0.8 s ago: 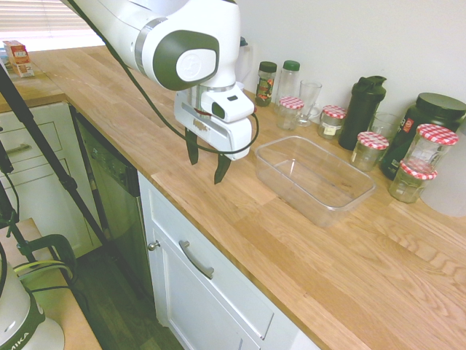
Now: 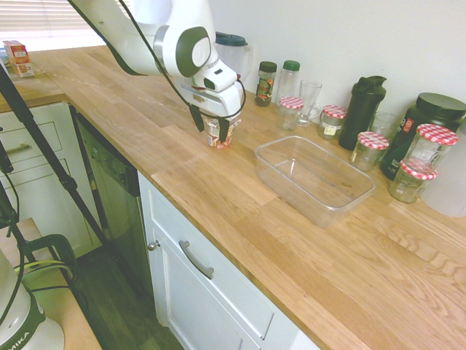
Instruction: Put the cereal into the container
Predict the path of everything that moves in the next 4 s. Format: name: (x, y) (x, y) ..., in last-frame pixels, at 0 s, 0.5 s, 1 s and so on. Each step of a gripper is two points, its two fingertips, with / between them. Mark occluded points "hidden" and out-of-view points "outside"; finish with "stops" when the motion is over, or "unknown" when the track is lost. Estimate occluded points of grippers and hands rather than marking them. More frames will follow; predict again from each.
small printed cereal cup: (221, 132) (225, 130) (230, 127) (230, 127) (259, 103) (299, 136) (308, 166) (307, 174) (309, 175)
gripper: (223, 138)/(203, 128) (239, 133)/(220, 124) (239, 131)/(220, 120) (239, 131)/(220, 120) (262, 103)/(246, 93) (320, 149)/(302, 135) (319, 172)/(302, 158) (315, 176)/(298, 163) (317, 182)/(295, 166)

